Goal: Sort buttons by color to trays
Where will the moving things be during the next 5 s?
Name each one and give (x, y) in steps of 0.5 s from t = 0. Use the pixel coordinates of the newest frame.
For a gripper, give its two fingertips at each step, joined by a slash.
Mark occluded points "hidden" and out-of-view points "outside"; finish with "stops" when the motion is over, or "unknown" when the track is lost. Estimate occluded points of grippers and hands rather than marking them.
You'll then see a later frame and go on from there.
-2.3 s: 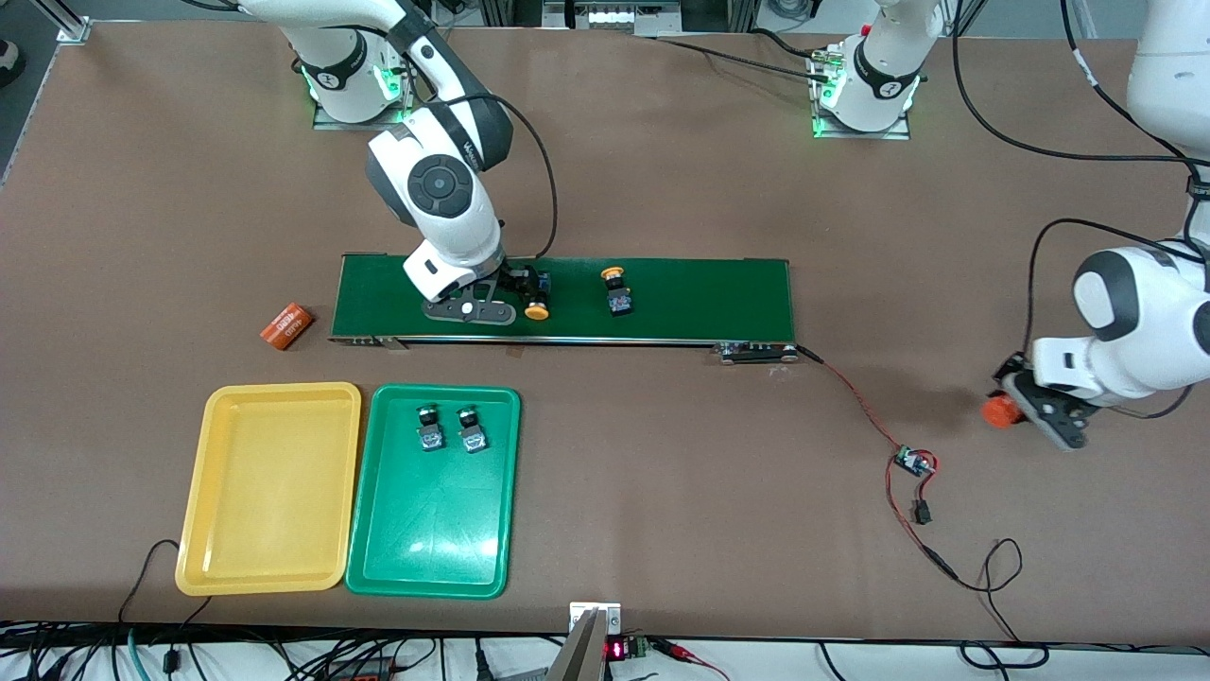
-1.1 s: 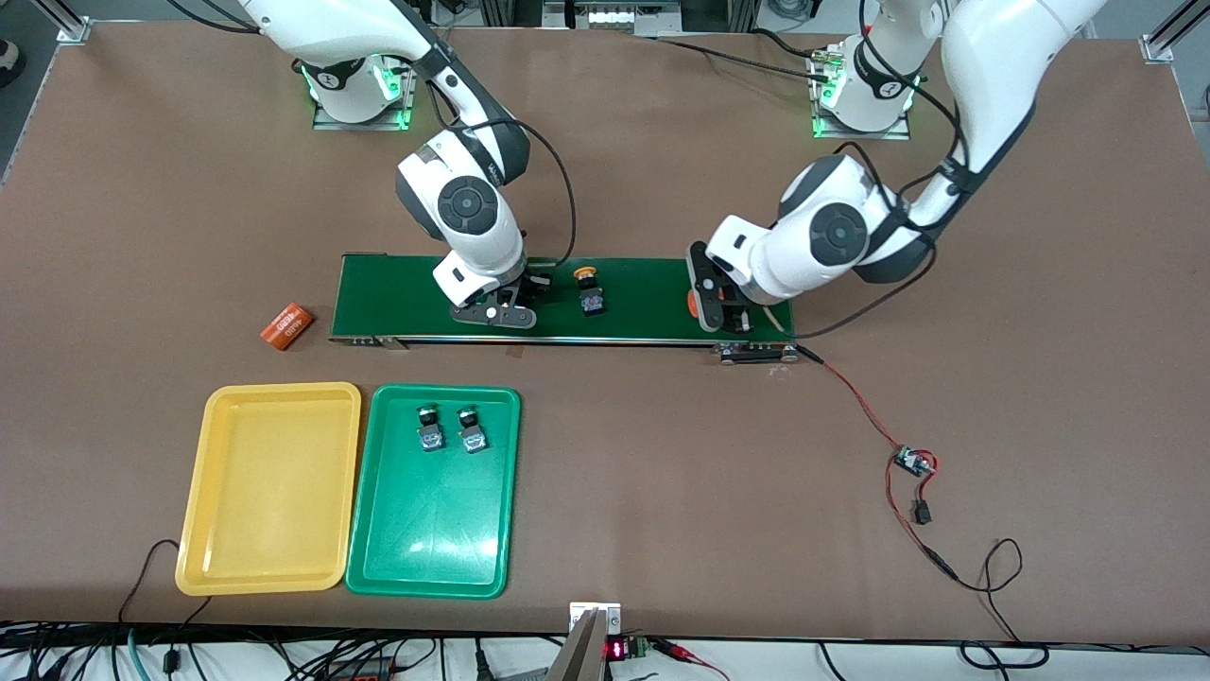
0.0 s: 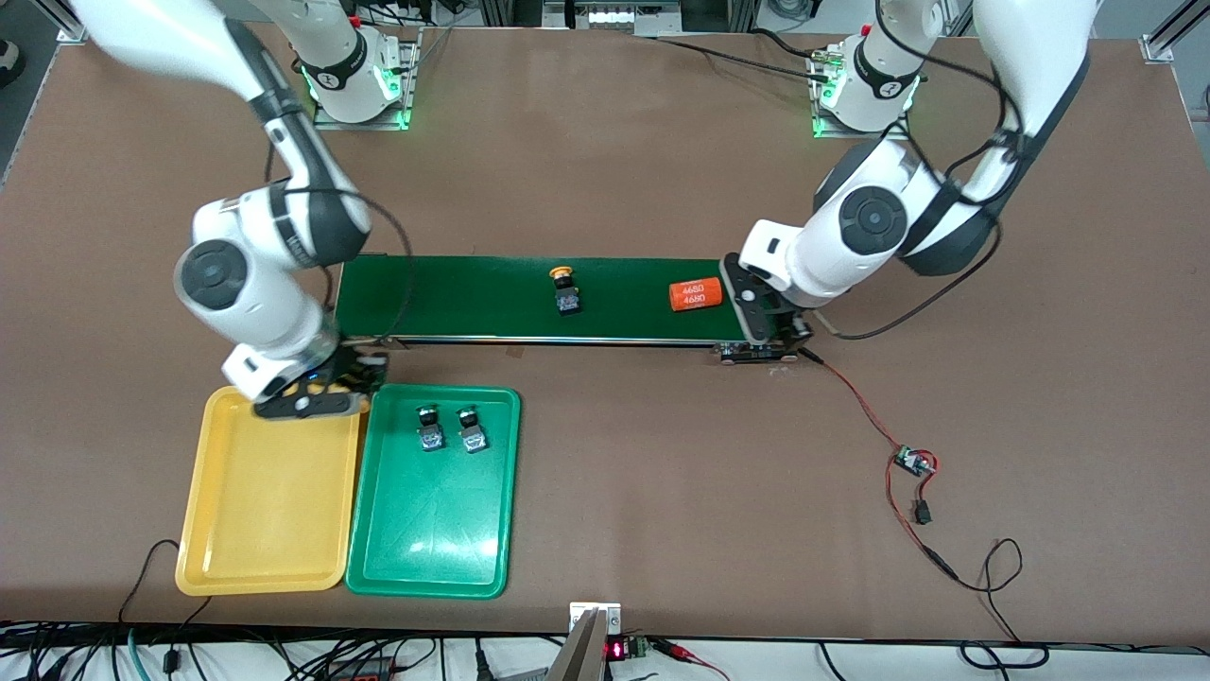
yellow push button: (338, 380) (281, 420) (294, 436) stops
yellow push button: (565, 289) (554, 289) (544, 289) (533, 289) (523, 289) (512, 289) (502, 289) (489, 289) (479, 289) (455, 304) (395, 339)
orange cylinder with white print: (696, 293) (685, 295) (674, 295) (664, 295) (653, 295) (643, 295) (632, 295) (622, 295) (611, 295) (599, 295) (588, 295)
robot's left gripper: (753, 285)/(774, 336) (844, 271)/(891, 309) (912, 252)/(978, 266) (1002, 220)/(1083, 226) (1008, 219)/(1086, 224) (1009, 220)/(1086, 224) (1000, 206)/(1076, 212) (996, 206)/(1072, 212) (994, 228)/(1069, 233) (1046, 247)/(1129, 247) (1018, 252)/(1101, 256)
robot's right gripper: (353, 389)/(373, 388) (281, 424)/(301, 421) (279, 433)/(305, 431) (260, 437)/(314, 431) (304, 380)/(358, 382) (383, 316)/(435, 318) (433, 292)/(484, 295) (452, 286)/(503, 287) (453, 296)/(501, 295) (463, 306)/(485, 306) (394, 352)/(420, 353)

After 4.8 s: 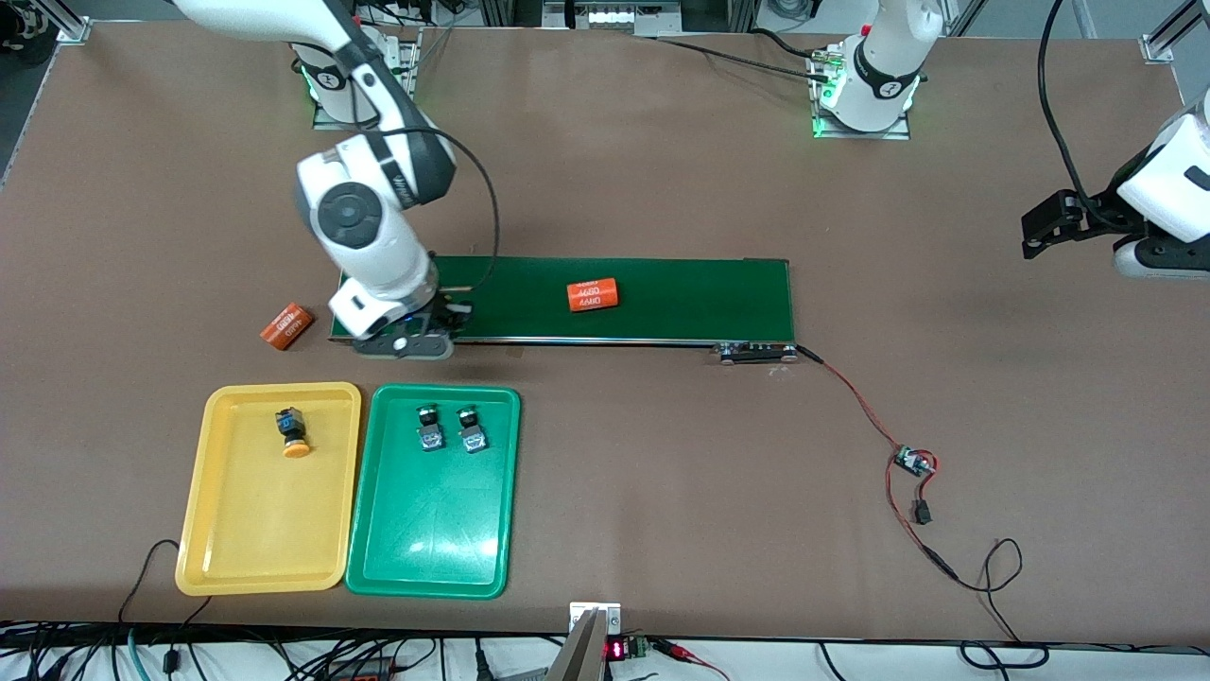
yellow push button: (433, 320) (321, 380) (293, 417) (300, 435) (308, 444) stops
orange cylinder with white print: (592, 295) (579, 295) (569, 295) (558, 293) (547, 293) (535, 293) (524, 293) (512, 293) (501, 293) (490, 293) (479, 293)
robot's left gripper: (1027, 252)/(1111, 255) (998, 250)/(1079, 257) (999, 249)/(1080, 256) (1009, 245)/(1090, 251) (1012, 245)/(1091, 250) (1017, 229)/(1093, 235) stops
robot's right gripper: (427, 334)/(451, 335) (321, 391)/(346, 391) (298, 424)/(323, 424) (294, 442)/(318, 442) (285, 448)/(323, 447) (264, 441)/(320, 441) (208, 374)/(273, 376) (108, 273)/(184, 282) (81, 224)/(158, 233) (85, 226)/(160, 233) (91, 222)/(166, 229)

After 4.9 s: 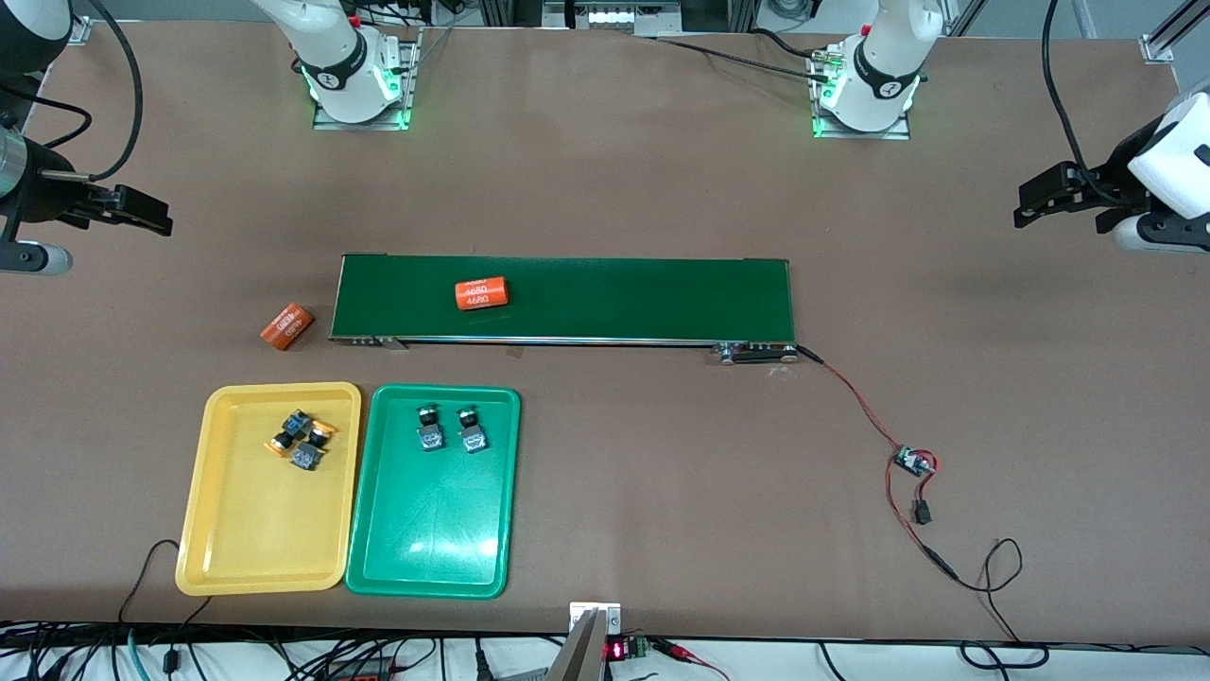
orange cylinder with white print: (480, 293) (470, 293) (459, 293) (448, 293) (437, 293) (427, 293) (417, 291) (406, 291) (396, 291) (385, 291) (374, 291)

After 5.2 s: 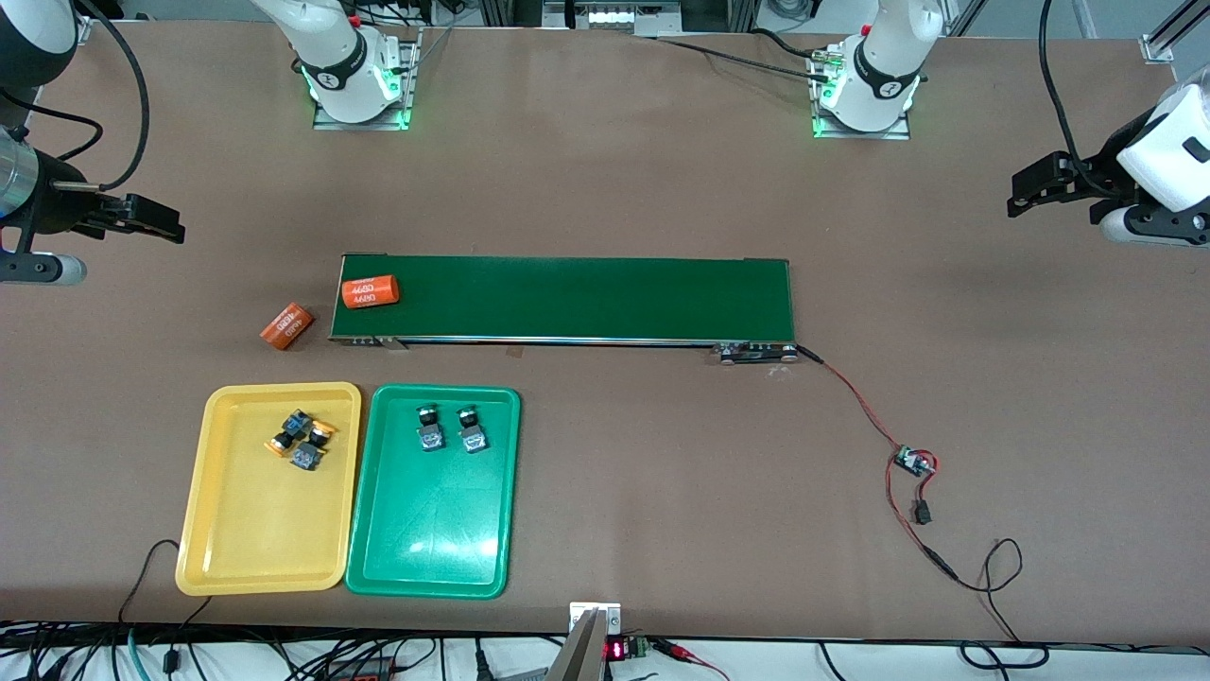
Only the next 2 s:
orange cylinder with white print: (369, 291) (358, 291) (347, 291) (331, 295) (321, 297)

